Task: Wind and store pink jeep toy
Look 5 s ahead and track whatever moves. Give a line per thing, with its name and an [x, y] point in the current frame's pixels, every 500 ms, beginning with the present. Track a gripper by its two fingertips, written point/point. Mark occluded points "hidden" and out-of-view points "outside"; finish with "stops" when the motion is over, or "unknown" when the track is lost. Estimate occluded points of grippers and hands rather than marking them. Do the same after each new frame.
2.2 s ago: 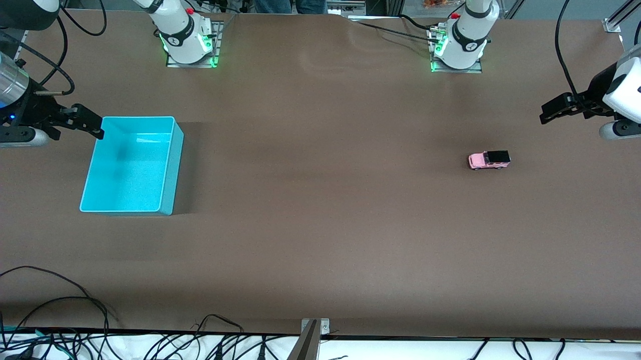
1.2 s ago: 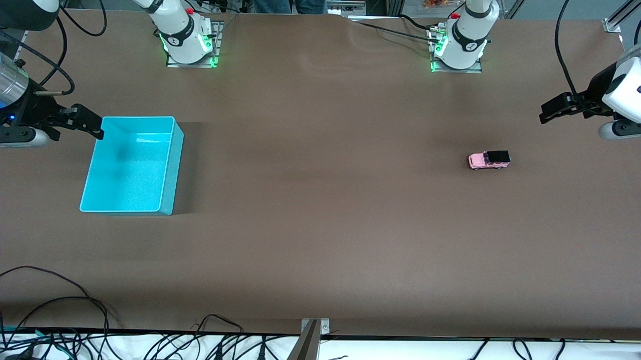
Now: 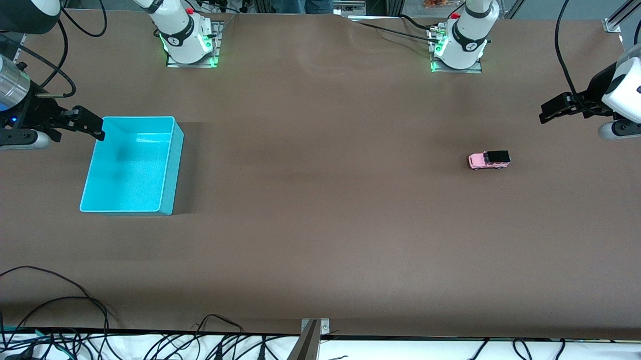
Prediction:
robot's left gripper: [541, 120]/[580, 115] [541, 120]/[580, 115] [540, 119]/[579, 115] [532, 117]/[572, 114] [531, 117]/[570, 114] [531, 116]/[571, 113] [525, 127]/[563, 124] [517, 151]/[551, 148] [500, 160]/[531, 157] [492, 165]/[520, 161] [482, 157]/[510, 155]

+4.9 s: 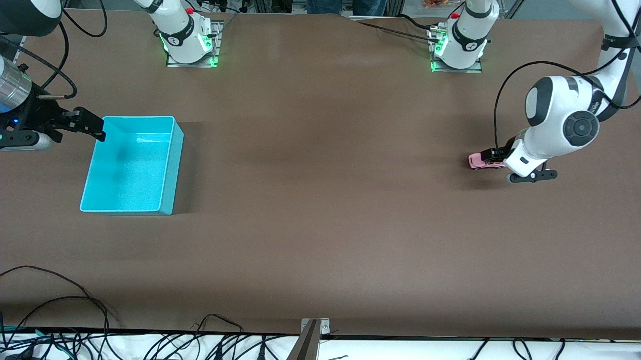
pink toy jeep: [489, 160] [489, 160] [489, 160] [489, 160] [489, 160] [488, 160] [486, 161] [482, 163] [468, 170] [464, 167] [471, 167]
robot's left gripper: [484, 159]/[512, 156] [478, 152]/[505, 157] [478, 145]/[500, 159] [490, 148]/[505, 170] [491, 147]/[501, 170] [492, 148]/[503, 170] [491, 151]/[500, 169] [484, 157]/[488, 170] [472, 165]/[475, 178] [467, 162]/[470, 175] [475, 163]/[477, 176]

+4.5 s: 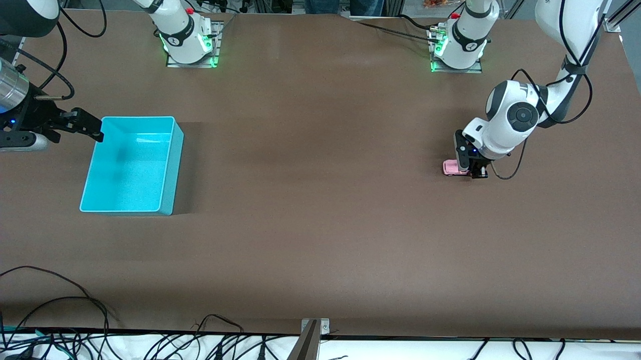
pink toy jeep: [464, 167] [471, 167] [488, 167] [505, 167] [518, 166] [532, 164] [535, 164] [533, 164] [523, 165] [500, 166] [439, 169]
robot's left gripper: [467, 162]/[470, 175] [475, 163]/[477, 176] [491, 163]/[494, 176] [510, 162]/[513, 175] [522, 161]/[526, 174] [537, 159]/[541, 172] [538, 159]/[542, 172] [538, 159]/[542, 172] [532, 155]/[537, 178] [534, 157]/[540, 180] [541, 163]/[548, 186]

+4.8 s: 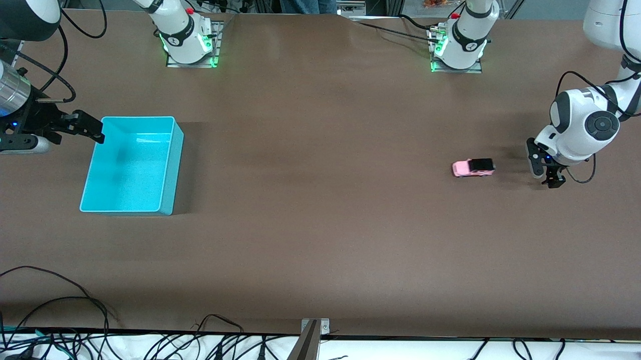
pink toy jeep: [474, 168] [386, 171] [298, 175] [210, 178] [194, 178] [194, 178] [194, 178] [194, 178] [192, 179] [188, 180] [185, 181]
robot's left gripper: [539, 161]/[545, 184] [548, 165]/[555, 189] [569, 169]/[581, 193] [577, 170]/[599, 193] [573, 168]/[600, 189] [564, 150]/[595, 171] [531, 149]/[567, 165] [519, 148]/[557, 152] [522, 121]/[561, 122] [537, 100]/[579, 99] [562, 101]/[602, 98]
robot's right gripper: [62, 140]/[101, 140] [62, 140]/[101, 140] [64, 142]/[102, 141] [66, 143]/[104, 142] [68, 145]/[106, 145] [92, 159]/[127, 146] [137, 177]/[157, 150] [177, 193]/[185, 166] [188, 189]/[193, 164] [195, 186]/[197, 171] [189, 189]/[191, 174]

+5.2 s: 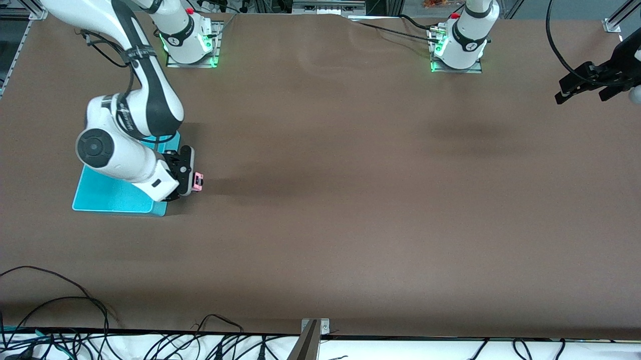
pink toy jeep: [183, 181] [142, 160] [119, 146] [125, 143] [132, 146] stops
robot's right gripper: [182, 189]/[183, 173] [134, 168]/[137, 151] [117, 152]/[119, 136] [126, 150]/[128, 136] [132, 153]/[134, 140] [133, 164]/[136, 140] [116, 186]/[124, 157] [93, 181]/[119, 158] [74, 163]/[111, 157] stops

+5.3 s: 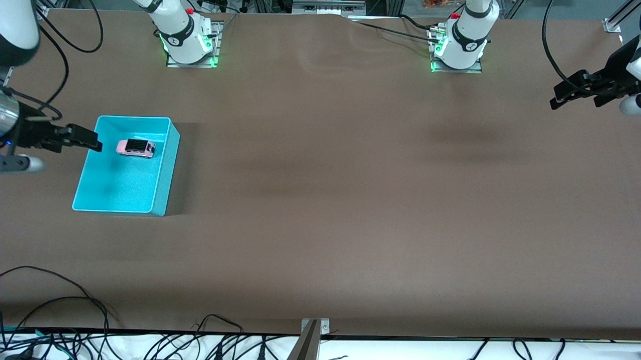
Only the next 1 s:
robot's right gripper: [63, 148]/[99, 147] [55, 127]/[92, 126] [57, 129]/[94, 128]

